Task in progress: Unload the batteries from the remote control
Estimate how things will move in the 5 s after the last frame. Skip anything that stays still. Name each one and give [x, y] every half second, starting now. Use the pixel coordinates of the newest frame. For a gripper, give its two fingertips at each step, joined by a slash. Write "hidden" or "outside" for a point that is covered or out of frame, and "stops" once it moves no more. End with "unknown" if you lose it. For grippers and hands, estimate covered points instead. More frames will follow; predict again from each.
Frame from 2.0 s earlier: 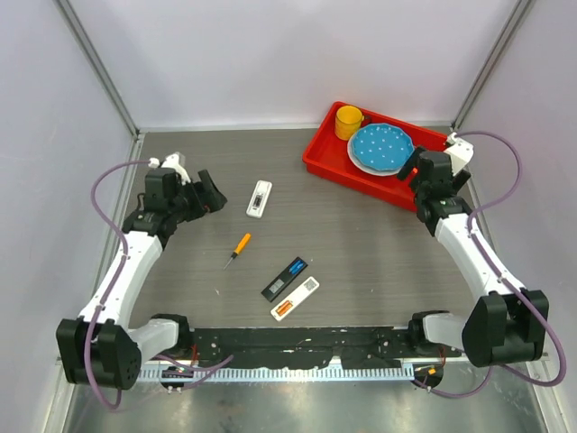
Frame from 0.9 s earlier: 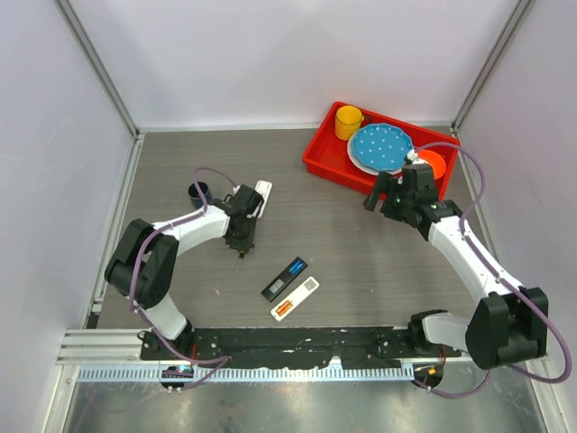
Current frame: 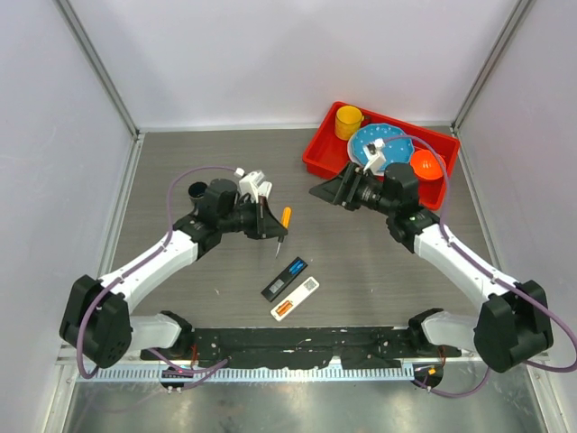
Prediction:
orange-handled screwdriver: [283, 230] [297, 227] [298, 228] [300, 227] [300, 225] [299, 215] [300, 204] [304, 208] stops
robot's left gripper: [285, 231]/[286, 231] [298, 229]/[299, 229] [301, 226]/[302, 226] [299, 223]/[306, 225] [306, 230]/[307, 230] [302, 225]/[304, 225] [306, 213]/[307, 213] [311, 219]/[312, 219] [312, 219]/[313, 219] [312, 219]/[312, 219] [306, 220]/[311, 222]
robot's right gripper: [312, 191]/[323, 194] [296, 202]/[304, 204] [294, 204]/[295, 205] [296, 204]/[299, 206] [299, 200]/[303, 201] [302, 193]/[314, 195] [308, 190]/[312, 190] [304, 191]/[306, 191] stops

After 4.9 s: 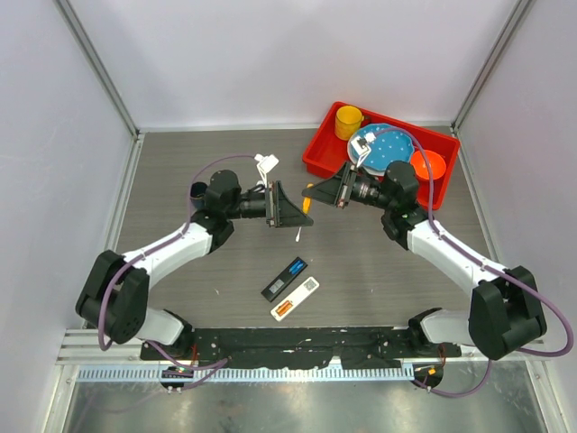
orange-handled screwdriver: [305, 210] [315, 213] [319, 217] [321, 220] [323, 221] [332, 220] [343, 225] [346, 226] [347, 227] [345, 230] [343, 232]
black remote control: [284, 279] [284, 279] [284, 279] [284, 279] [284, 278] [288, 275] [313, 265] stops
robot's left gripper: [309, 220]/[312, 221] [276, 230]/[295, 234] [267, 267]/[291, 277] [268, 275]/[289, 286] [271, 281]/[281, 286] [279, 275]/[288, 280] [303, 264]/[311, 271] [286, 265]/[305, 281] [290, 267]/[305, 280] [291, 268]/[305, 281] [292, 273]/[300, 280]
robot's right gripper: [304, 192]/[305, 192] [316, 193]/[319, 193] [323, 201]/[325, 202] [322, 202]/[324, 203] [323, 202]/[325, 203] [337, 200]/[339, 201] [348, 205]/[351, 206] [350, 207]/[353, 209] [351, 209]/[354, 211] [346, 214]/[349, 215] [347, 215]/[350, 216]

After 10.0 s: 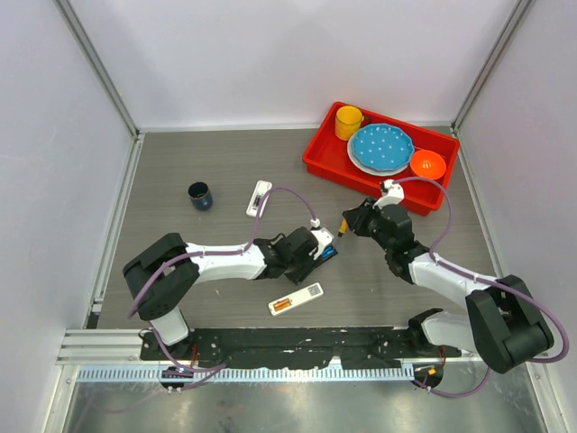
orange-handled screwdriver: [342, 230] [342, 231] [342, 232] [342, 232] [341, 231] [330, 231] [332, 234] [334, 234] [331, 234] [328, 234] [337, 237]
robot's right gripper: [345, 214]/[349, 214] [345, 214]/[350, 215] [345, 216]/[349, 217] [344, 216]/[348, 216] [343, 215]/[347, 216] [335, 214]/[339, 215] [334, 219]/[338, 220] [337, 217]/[341, 218] [331, 221]/[335, 222] [325, 222]/[330, 221] [335, 220]/[340, 220]

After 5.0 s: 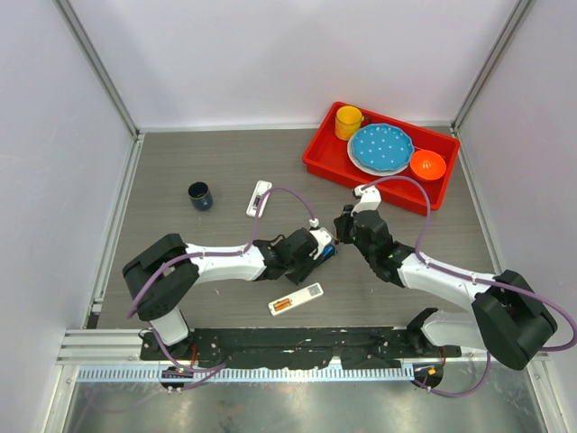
orange-handled screwdriver: [337, 237] [336, 235] [334, 233] [333, 232] [330, 231] [329, 229] [340, 227] [338, 232] [334, 234] [327, 231] [323, 228]
robot's right gripper: [337, 221]/[342, 220] [339, 213]/[344, 213] [339, 214]/[345, 215] [333, 214]/[338, 214] [324, 213]/[329, 214] [330, 213]/[335, 214] [344, 210]/[349, 211] [340, 215]/[345, 216] [335, 218]/[340, 218] [327, 220]/[332, 220] [320, 211]/[325, 212]

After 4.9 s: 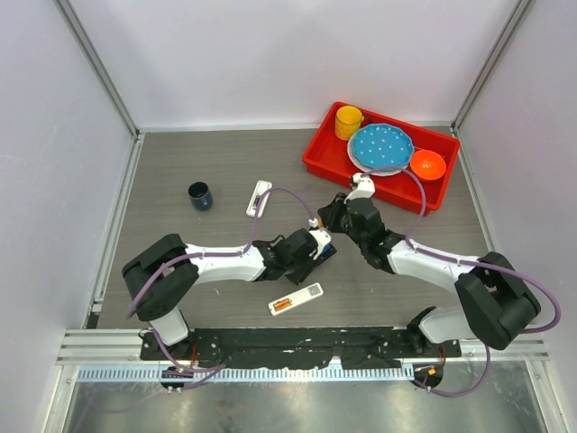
orange-handled screwdriver: [323, 228] [325, 228] [343, 220] [344, 220] [342, 223] [340, 225] [339, 228] [338, 230] [339, 229] [340, 227] [342, 225]
robot's left gripper: [297, 268]/[306, 277] [297, 268]/[306, 277] [297, 268]/[306, 277] [297, 268]/[306, 277] [298, 268]/[306, 277] [298, 268]/[306, 277] [298, 268]/[306, 277] [298, 269]/[306, 277] [298, 269]/[306, 277] [299, 265]/[315, 280] [307, 267]/[325, 280]
robot's right gripper: [321, 211]/[325, 212] [324, 210]/[329, 210] [349, 200]/[353, 201] [345, 203]/[350, 204] [342, 208]/[346, 209] [343, 209]/[348, 210] [342, 210]/[346, 211] [339, 216]/[343, 217] [342, 212]/[346, 213] stops

